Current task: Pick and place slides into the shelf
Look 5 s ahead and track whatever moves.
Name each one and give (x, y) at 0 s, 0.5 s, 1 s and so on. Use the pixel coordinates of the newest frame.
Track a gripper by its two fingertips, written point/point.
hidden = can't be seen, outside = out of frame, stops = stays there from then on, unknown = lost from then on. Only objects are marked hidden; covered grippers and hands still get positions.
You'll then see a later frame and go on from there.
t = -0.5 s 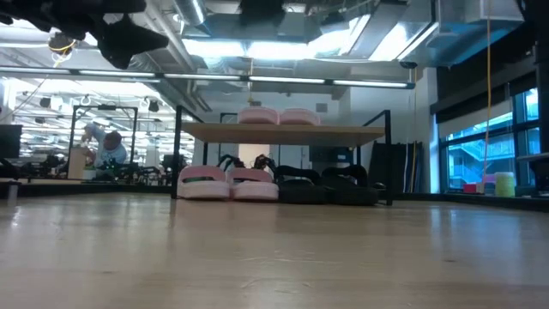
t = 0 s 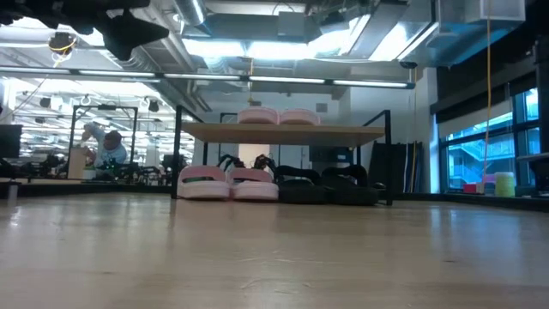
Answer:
robot's left gripper: (167, 31)/(149, 4) (163, 46)/(156, 27) (152, 65)/(147, 49) (151, 81)/(146, 67) (150, 91)/(146, 78) stops
robot's right gripper: outside (395, 25)/(390, 35) (418, 60)/(415, 68) (421, 87)/(420, 94) (419, 93)/(418, 100) stops

